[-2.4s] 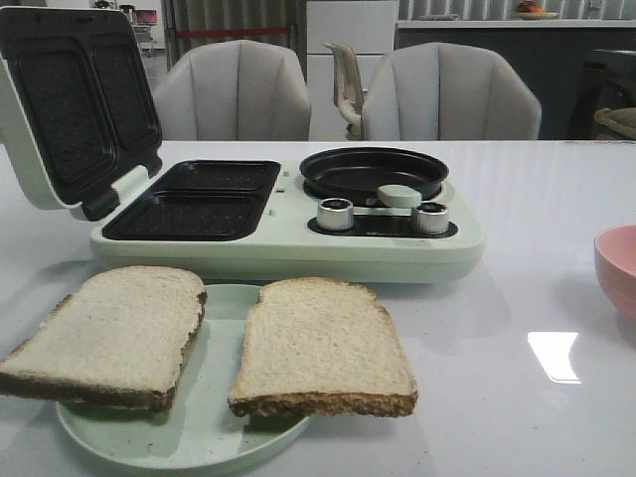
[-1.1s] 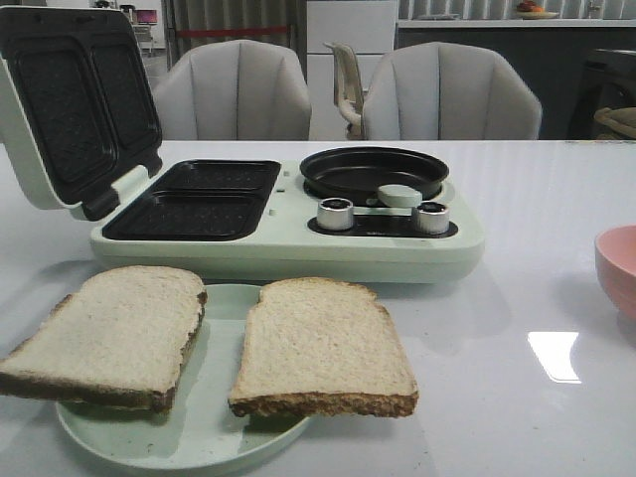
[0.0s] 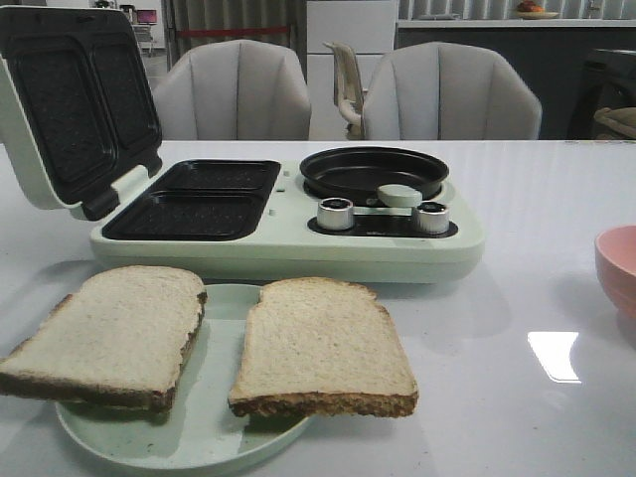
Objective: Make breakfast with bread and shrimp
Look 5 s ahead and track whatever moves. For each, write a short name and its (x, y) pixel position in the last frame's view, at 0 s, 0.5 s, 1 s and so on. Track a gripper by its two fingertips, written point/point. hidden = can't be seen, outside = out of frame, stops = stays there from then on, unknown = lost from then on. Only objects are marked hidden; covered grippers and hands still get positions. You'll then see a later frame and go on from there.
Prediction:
bread slice: (109, 336) (109, 336) (109, 336) (109, 336) (112, 334) (115, 331) (117, 328) (118, 195) (133, 62) (198, 98) (208, 134)
robot's left gripper: outside outside outside outside outside (32, 320)/(12, 416) (39, 334)/(33, 366) (20, 277)/(18, 306) outside (135, 50)/(139, 70) (183, 101)/(186, 116)

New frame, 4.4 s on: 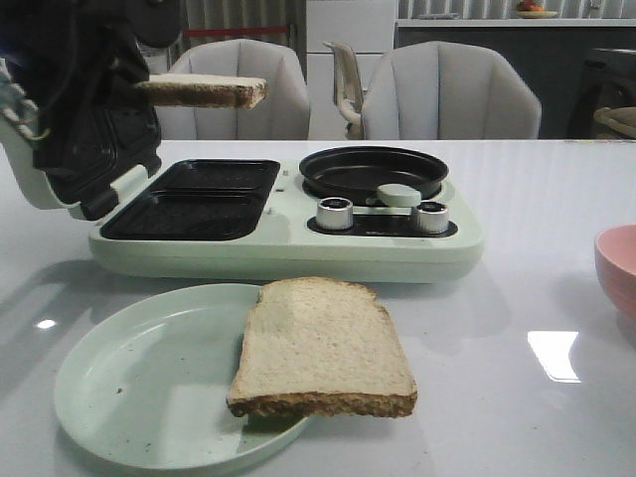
bread slice: (196, 90) (206, 127) (214, 157) (213, 163) stops
bread slice: (322, 348) (322, 348) (322, 348) (322, 348) (322, 348) (322, 348) (322, 348) (322, 348) (318, 349) (310, 348) (272, 168)
robot's left gripper: (117, 34)/(121, 56) (183, 92)/(185, 107) (178, 105)/(186, 142) (179, 40)/(191, 88) outside/(46, 13) outside outside stops
robot's right gripper: outside outside outside outside outside outside outside (373, 321)/(443, 359) (344, 343)/(385, 365) (348, 324)/(373, 338) (313, 95)/(337, 120)

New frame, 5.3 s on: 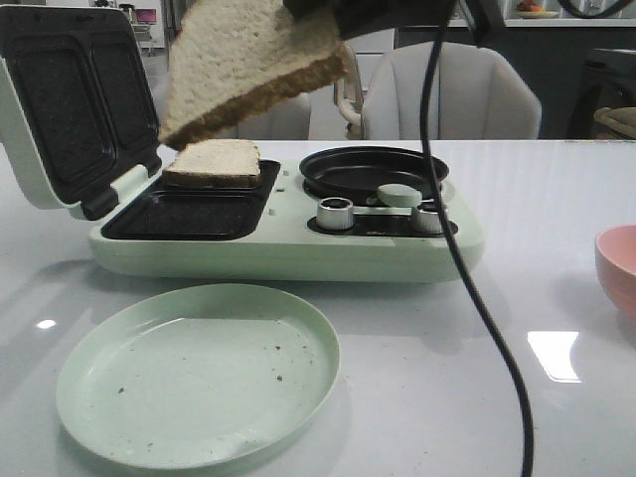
bread slice: (250, 62) (215, 73) (172, 150) (173, 197) (181, 207) stops
robot's right gripper: (289, 2)/(312, 31) (251, 39)/(269, 63) (202, 125)/(218, 144) (191, 128)/(226, 165) (190, 126)/(225, 164) (248, 55)/(294, 81) (486, 10)/(548, 3) outside outside stops

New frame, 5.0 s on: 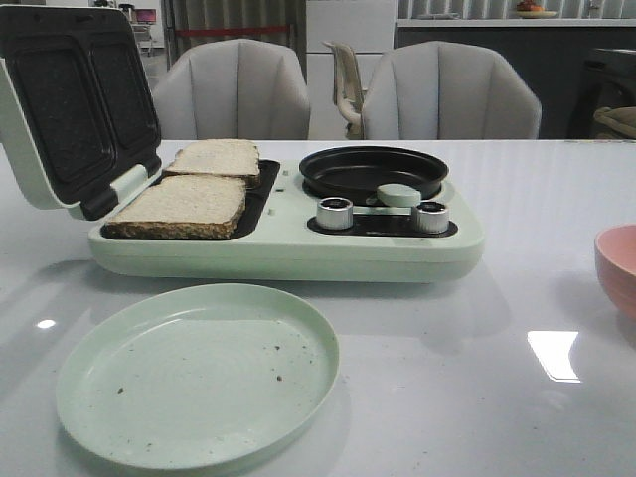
mint green sandwich maker lid: (77, 107) (77, 107) (85, 104) (122, 108) (150, 135) (178, 162) (193, 176) stops
robot's left gripper: outside outside (14, 29)/(23, 22) (72, 24)/(79, 17) (88, 22)/(96, 15) outside outside outside stops

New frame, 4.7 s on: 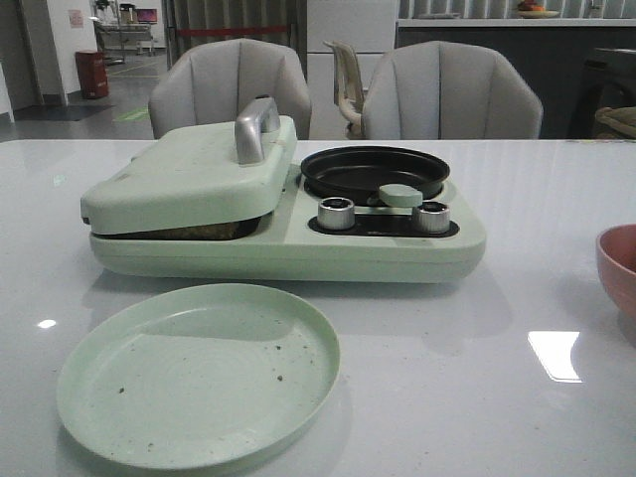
pink bowl: (624, 270) (622, 256) (596, 161) (558, 74) (457, 28) (411, 6) (408, 2) (407, 2) (427, 15) (490, 52) (604, 199)
shrimp: hidden hidden hidden (548, 100) (453, 59) (409, 88) (404, 170) (403, 181) (393, 188) stops
shrimp: hidden hidden hidden (577, 95) (471, 51) (417, 31) (403, 30) (349, 148) (340, 183) stops
robot's right gripper: outside outside outside (618, 8)/outside outside outside outside outside outside outside outside

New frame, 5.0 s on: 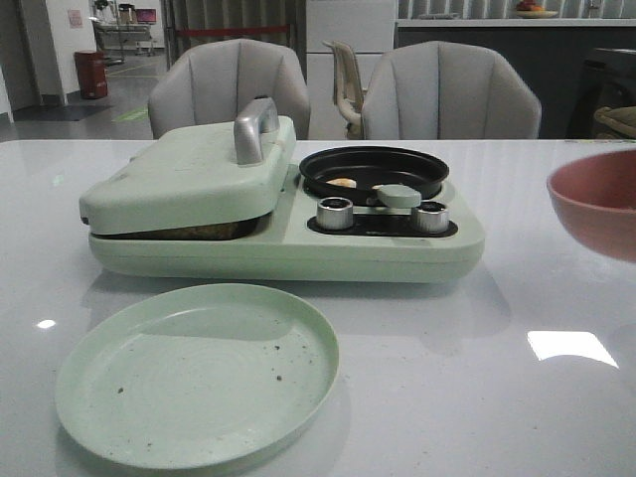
pink bowl: (608, 205) (612, 240) (616, 274) stops

